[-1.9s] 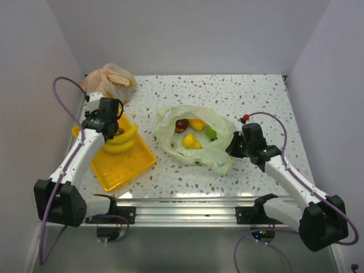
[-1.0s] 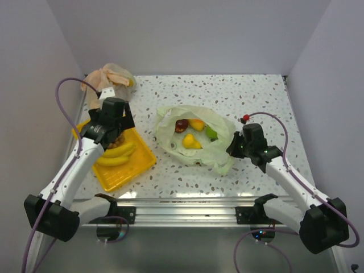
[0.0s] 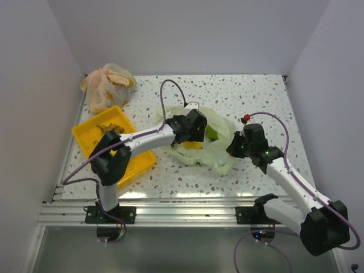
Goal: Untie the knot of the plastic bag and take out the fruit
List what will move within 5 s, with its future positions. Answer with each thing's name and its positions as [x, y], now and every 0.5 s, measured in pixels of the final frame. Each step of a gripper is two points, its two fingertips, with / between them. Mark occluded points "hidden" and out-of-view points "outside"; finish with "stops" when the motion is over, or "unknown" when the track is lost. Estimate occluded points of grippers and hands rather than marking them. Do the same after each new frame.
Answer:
yellow pear: [191, 142] [191, 142] [186, 123] [148, 100] hidden hidden [89, 137] stops
robot's left gripper: [181, 134]/[199, 136] [185, 138]/[195, 140] [185, 124]/[196, 125] [118, 104]/[130, 100] [73, 139]/[81, 130] [77, 137]/[90, 122] [130, 119]/[148, 112] [182, 131]/[199, 132] [179, 134]/[191, 134] [177, 129]/[184, 128] [173, 132]/[188, 132]

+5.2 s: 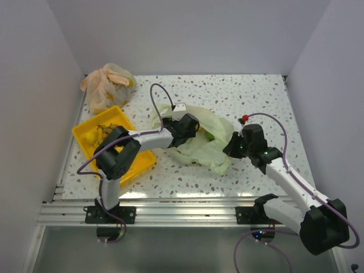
dark red apple: hidden hidden hidden hidden hidden [185, 117] hidden hidden [136, 160] [136, 158] hidden
robot's left gripper: [170, 131]/[188, 130] [172, 122]/[189, 117] [173, 121]/[188, 116] [171, 122]/[185, 119] [178, 131]/[193, 132] [176, 118]/[192, 121] [119, 124]/[135, 119] [124, 159]/[139, 154] [125, 154]/[144, 149] [161, 131]/[178, 133] [189, 148]/[206, 153]
robot's right gripper: [224, 150]/[224, 150] [222, 149]/[222, 149] [219, 149]/[219, 149] [220, 150]/[220, 150] [223, 147]/[223, 147] [225, 147]/[225, 147] [226, 147]/[226, 147] [227, 149]/[227, 149] [222, 148]/[236, 149] [215, 129]/[233, 129] [217, 131]/[235, 132]

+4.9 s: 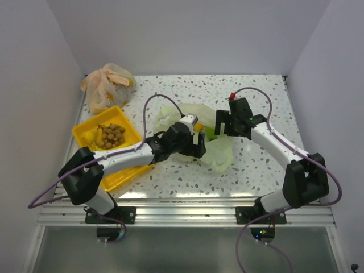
pale green plastic bag: [195, 136] [197, 138] [188, 138] [190, 142] stops
round green fruit: [212, 132] [213, 132] [191, 144] [186, 142] [185, 143] hidden hidden hidden [128, 152] [112, 168] [111, 173]
orange-yellow mango: [196, 123] [196, 125] [191, 130] hidden hidden hidden hidden [189, 130] stops
robot's left gripper: [188, 145]/[205, 150] [187, 155]/[203, 159] [183, 155]/[200, 157] [179, 150]/[196, 150] [175, 140]/[194, 139] [174, 143]/[193, 143] [175, 143]/[190, 143] [168, 136]/[185, 136] [114, 156]/[131, 149] [102, 170]/[121, 161] [107, 161]/[126, 151]
robot's right gripper: [216, 132]/[235, 133] [224, 131]/[224, 131] [207, 129]/[207, 129] [217, 142]/[217, 142] [214, 142]/[214, 142] [212, 141]/[212, 141] [212, 142]/[212, 142] [216, 141]/[216, 141] [218, 140]/[218, 140] [217, 139]/[218, 139] [207, 137]/[222, 134]

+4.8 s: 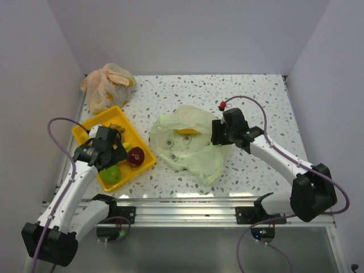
pale green plastic bag: [191, 142] [192, 142] [192, 142] [195, 144] [192, 147] [205, 150] [209, 151] [210, 147] [210, 146] [207, 146] [206, 146]
orange-yellow mango: [187, 130] [187, 130] hidden [192, 130] hidden [200, 147] [202, 147] [201, 145] [201, 145] [200, 142] [200, 141]
robot's left gripper: [103, 167]/[122, 157] [128, 150]/[146, 143] [157, 147]/[175, 144] [158, 151]/[176, 147] [163, 149]/[180, 144] [171, 152]/[188, 149] [181, 147]/[200, 146] [182, 145]/[201, 144] [183, 142]/[202, 141] [190, 125]/[204, 124] [194, 120]/[208, 118]
robot's right gripper: [212, 139]/[222, 138] [200, 128]/[217, 119] [197, 131]/[210, 118] [201, 123]/[201, 123] [194, 124]/[194, 124] [212, 141]/[212, 141] [215, 135]/[215, 135] [212, 123]/[212, 123] [211, 121]/[211, 121] [214, 127]/[223, 128] [211, 127]/[229, 124]

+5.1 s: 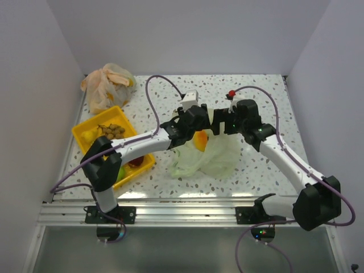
pale green plastic bag: [206, 146] [207, 145] [208, 143] [208, 143] [207, 144] [207, 142] [211, 139] [214, 138] [214, 138] [222, 137] [255, 133]
orange-yellow mango: [200, 140] [201, 140] [202, 140] [202, 142] [202, 142] [198, 136] [193, 137] [135, 126] [106, 138] [106, 141] [104, 142]
robot's left gripper: [194, 119]/[208, 118] [189, 118]/[207, 116] [182, 139]/[200, 139] [188, 140]/[206, 137] [192, 139]/[207, 136] [190, 135]/[202, 133] [189, 135]/[202, 135] [128, 121]/[141, 117] [96, 137]/[108, 130] [97, 137]/[115, 127] [86, 116]/[107, 106]
robot's right gripper: [211, 127]/[229, 123] [216, 128]/[218, 127] [216, 124]/[216, 124] [215, 126]/[215, 126] [213, 128]/[213, 128] [216, 127]/[216, 127] [225, 124]/[225, 124] [230, 127]/[230, 127] [231, 126]/[231, 126] [242, 123]/[242, 123] [258, 115]/[273, 120]

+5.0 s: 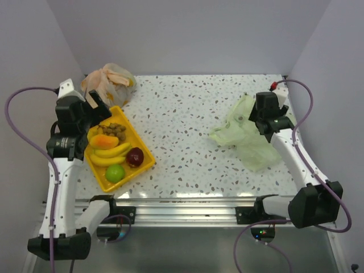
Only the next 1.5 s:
robot's left gripper: [86, 116]/[107, 106] [45, 113]/[71, 99] [28, 134]/[53, 116] [30, 138]/[54, 120]
robot's right gripper: [258, 115]/[273, 120] [272, 93]/[296, 103] [291, 113]/[317, 121] [285, 119]/[313, 125]

